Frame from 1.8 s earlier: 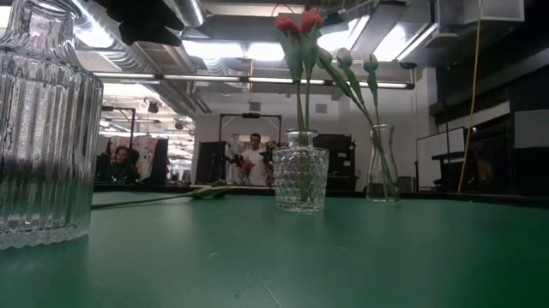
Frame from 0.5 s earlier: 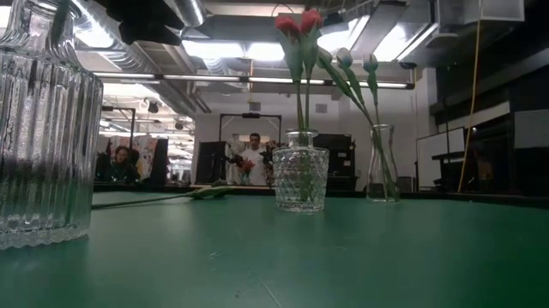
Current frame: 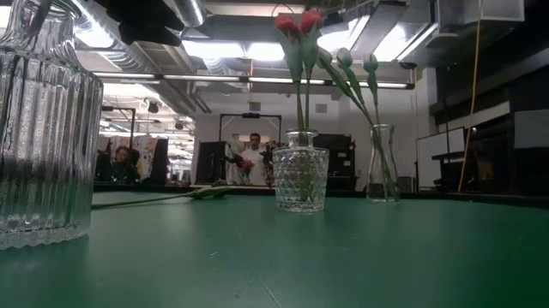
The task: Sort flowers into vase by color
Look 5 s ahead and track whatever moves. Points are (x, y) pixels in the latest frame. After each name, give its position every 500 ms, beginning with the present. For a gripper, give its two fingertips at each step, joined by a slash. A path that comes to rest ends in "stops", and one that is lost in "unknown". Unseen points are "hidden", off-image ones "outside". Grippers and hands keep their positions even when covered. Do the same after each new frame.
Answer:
green-stemmed tulip: (45, 10) (48, 21) (49, 30) stops
green-stemmed tulip: (170, 197) (170, 197) (170, 197) (170, 197) (170, 197) (170, 197) (176, 188) hidden hidden hidden hidden
robot's left gripper: (181, 44)/(183, 29) (180, 45)/(183, 31) (167, 67)/(173, 55) (174, 133)/(189, 129) (190, 173)/(206, 171) (189, 200)/(205, 199) (193, 200)/(194, 199) (198, 142)/(198, 141) outside outside outside

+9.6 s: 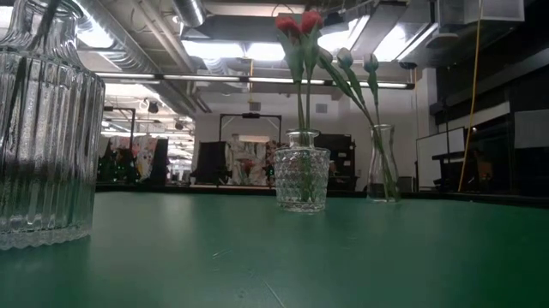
green-stemmed tulip: (41, 31) (45, 31) (49, 32) stops
green-stemmed tulip: hidden hidden hidden hidden hidden hidden (47, 3) (48, 9) (49, 13) (51, 19) (49, 26)

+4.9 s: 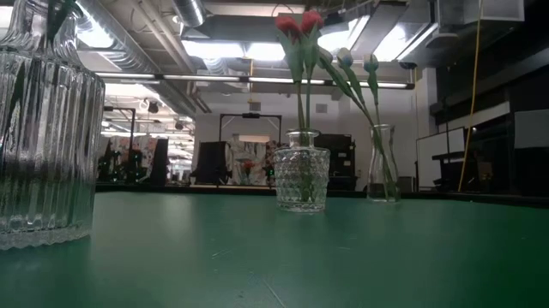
green-stemmed tulip: (52, 33) (47, 32) (41, 31) (36, 30) (50, 32) (55, 33) stops
green-stemmed tulip: (51, 26) (45, 26) (39, 27) (33, 27) (48, 29) stops
robot's left gripper: outside outside outside (136, 41)/(137, 23) (119, 67)/(122, 57) (80, 79)/(89, 68) (15, 88)/(28, 82) outside outside outside outside

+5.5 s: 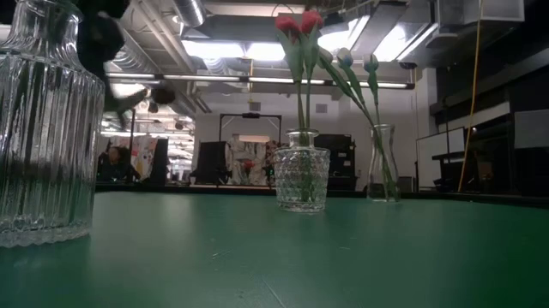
green-stemmed tulip: (96, 111) (178, 7) hidden hidden hidden hidden hidden hidden hidden hidden hidden
robot's left gripper: (111, 109)/(111, 109) outside outside outside outside outside outside outside outside outside outside

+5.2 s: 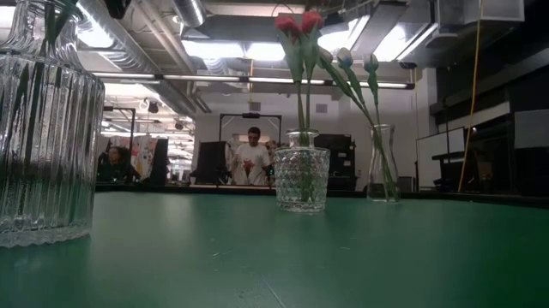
green-stemmed tulip: hidden hidden (46, 5) (46, 8) (46, 12) (46, 16) (42, 21) (37, 25) stops

